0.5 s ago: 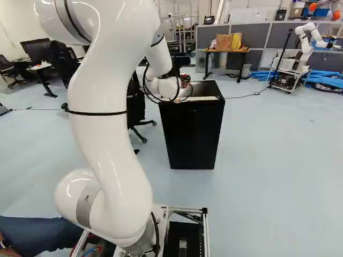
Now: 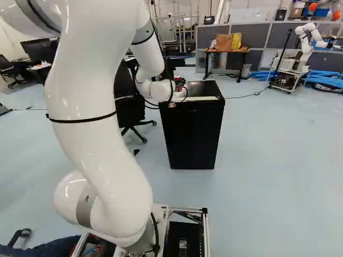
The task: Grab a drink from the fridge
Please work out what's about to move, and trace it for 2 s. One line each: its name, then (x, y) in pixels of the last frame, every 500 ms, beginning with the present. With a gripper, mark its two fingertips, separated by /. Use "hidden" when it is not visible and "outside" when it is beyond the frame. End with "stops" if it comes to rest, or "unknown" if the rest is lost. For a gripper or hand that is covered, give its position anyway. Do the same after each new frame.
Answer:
robot gripper: (175, 79)/(185, 81) (168, 86)/(178, 87) (161, 94)/(172, 96) (156, 103)/(167, 105) (153, 109)/(165, 111)

